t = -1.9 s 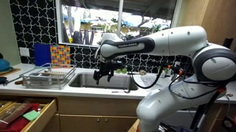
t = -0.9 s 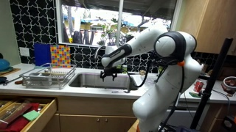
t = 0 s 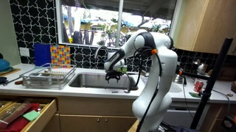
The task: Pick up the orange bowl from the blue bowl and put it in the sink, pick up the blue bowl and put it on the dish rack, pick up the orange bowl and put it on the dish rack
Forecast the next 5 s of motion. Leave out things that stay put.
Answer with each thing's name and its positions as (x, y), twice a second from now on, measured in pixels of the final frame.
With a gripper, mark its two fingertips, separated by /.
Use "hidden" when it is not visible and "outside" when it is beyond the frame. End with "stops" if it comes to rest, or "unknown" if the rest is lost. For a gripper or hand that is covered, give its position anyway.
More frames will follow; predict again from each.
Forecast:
gripper: (117, 82)/(109, 83) (121, 85)/(113, 86) (119, 86)/(112, 86) (118, 91)/(111, 91) (118, 93)/(111, 93) (117, 93)/(110, 92) (116, 92)/(109, 91) (115, 90)/(108, 89) (113, 90)/(106, 89) (114, 91)/(108, 89) (115, 91)/(110, 90)

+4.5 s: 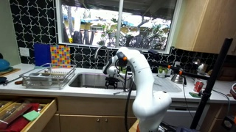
gripper: (114, 91)/(108, 90) (115, 91)/(109, 90) (115, 93)/(110, 92) (114, 94)/(109, 93) (112, 95)/(111, 95) (111, 93)/(111, 93) (111, 90)/(111, 90) (114, 88)/(114, 88) (114, 87)/(114, 87) (115, 87)/(115, 87) (114, 90)/(114, 90)

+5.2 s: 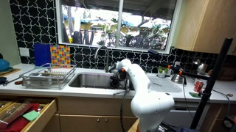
blue bowl: hidden hidden hidden hidden hidden hidden (114, 89) (114, 87) (113, 85) (113, 81) (111, 80)
gripper: (115, 90)/(113, 90) (117, 90)/(112, 89) (116, 91)/(111, 90) (115, 93)/(111, 92) (112, 94)/(111, 93) (111, 91)/(111, 91) (111, 89)/(111, 89) (111, 88)/(110, 88) (110, 84)/(110, 84) (109, 80)/(109, 80) (109, 79)/(108, 79)

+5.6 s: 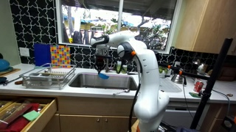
blue bowl: (103, 76) (88, 70) (84, 69) (78, 68) (70, 68) (65, 69) (64, 71) (63, 73) stops
gripper: (99, 74)/(99, 74) (85, 69)/(84, 69) (80, 69)/(80, 69) (75, 68)/(74, 68) (68, 68)/(67, 68) (64, 69)/(64, 69) (63, 71)/(63, 71) (64, 70)/(63, 72) (64, 64)/(61, 66) (68, 59)/(61, 60) (82, 57)/(75, 57)

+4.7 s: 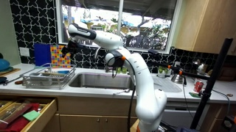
gripper: (71, 58)/(64, 58) (88, 59)/(81, 59) (99, 66)/(91, 67) (100, 66)/(92, 67) (113, 70)/(106, 72) (125, 77)/(118, 79) (125, 77)/(118, 80) (127, 85)/(120, 87) (127, 87)/(121, 89) (123, 88)/(117, 90) (117, 90)/(112, 92)

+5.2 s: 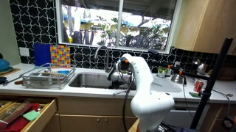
orange bowl: hidden hidden hidden hidden (111, 85) (108, 84) (105, 83) (89, 74) (80, 69) (77, 68) (70, 66)
gripper: (116, 90)/(111, 92) (115, 92)/(112, 93) (114, 93)/(114, 93) (115, 91)/(115, 91) (110, 87)/(110, 87) (105, 84)/(105, 84) (105, 84)/(105, 84) (87, 76)/(87, 76) (80, 71)/(80, 71) (77, 69)/(77, 69) (69, 68)/(69, 68)

